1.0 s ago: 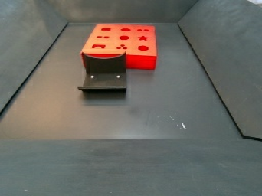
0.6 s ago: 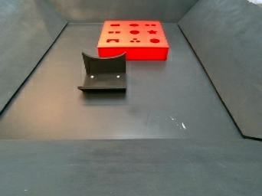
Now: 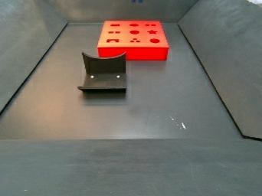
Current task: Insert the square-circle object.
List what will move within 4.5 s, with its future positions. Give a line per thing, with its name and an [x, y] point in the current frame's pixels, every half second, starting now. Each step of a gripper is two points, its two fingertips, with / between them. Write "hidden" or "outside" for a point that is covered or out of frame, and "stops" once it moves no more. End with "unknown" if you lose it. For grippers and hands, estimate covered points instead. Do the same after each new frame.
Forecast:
blue two-pronged square-circle peg: [137, 0] [146, 1] [149, 5] [151, 5] [153, 9] [155, 12] [153, 12] [151, 14] [150, 17] [151, 20]
robot gripper: outside outside outside outside [147, 3]/[160, 2] [149, 6]/[162, 5] [147, 6]/[160, 5] [144, 8]/[158, 7] [144, 13]/[157, 12] [144, 16]/[157, 15]

